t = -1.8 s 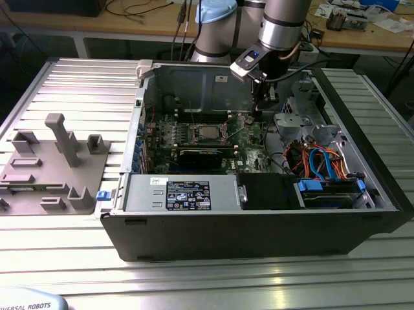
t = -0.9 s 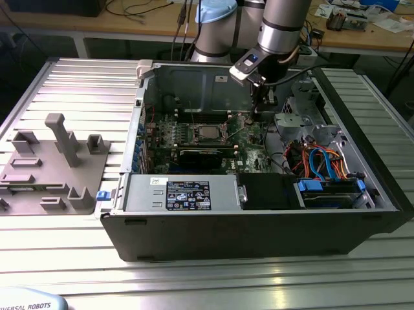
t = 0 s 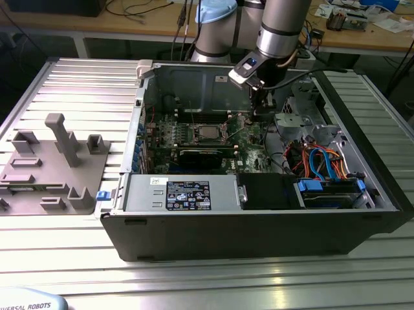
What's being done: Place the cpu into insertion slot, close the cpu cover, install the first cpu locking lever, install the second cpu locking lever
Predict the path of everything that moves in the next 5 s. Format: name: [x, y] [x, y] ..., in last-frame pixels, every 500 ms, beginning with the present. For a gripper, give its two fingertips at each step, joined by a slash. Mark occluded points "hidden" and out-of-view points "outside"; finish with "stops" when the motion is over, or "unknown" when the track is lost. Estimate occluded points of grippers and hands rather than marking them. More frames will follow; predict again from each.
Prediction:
gripper: [255, 119]/[255, 119] [254, 120]/[254, 120] [253, 120]/[253, 120] [251, 120]/[251, 120] [248, 120]/[248, 120] [246, 120]/[246, 120] [245, 120]/[245, 120] [243, 120]/[243, 120] [241, 120]/[241, 120] stops

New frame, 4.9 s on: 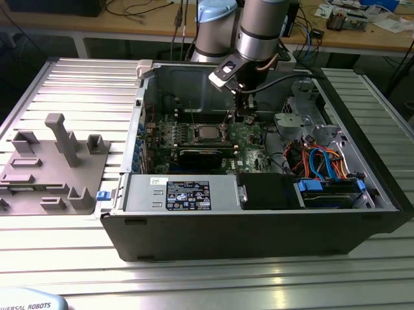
metal CPU socket cover: [228, 123] [227, 123] [226, 123] [225, 123] [224, 123] [219, 125] [215, 126] [213, 127] [211, 129] [210, 130] [210, 132]
gripper: [239, 120]/[239, 120] [236, 120]/[236, 120] [235, 120]/[235, 120] [234, 120]/[234, 120] [232, 120]/[232, 120] [222, 121]/[222, 121] [215, 123]/[215, 123] [211, 125]/[211, 125] [208, 126]/[208, 126] [205, 128]/[205, 128] [204, 130]/[204, 130]

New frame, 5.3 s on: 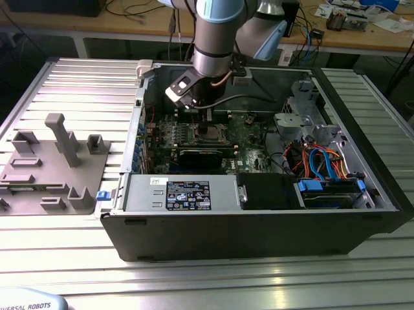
gripper: [203, 131]/[203, 131] [203, 132]/[203, 132] [204, 133]/[204, 132] [207, 132]/[206, 132] [209, 130]/[209, 129] [210, 125]/[210, 125] [211, 123]/[211, 123] [211, 121]/[211, 121] [212, 118]/[212, 118] [212, 115]/[212, 115] [213, 111]/[213, 110]

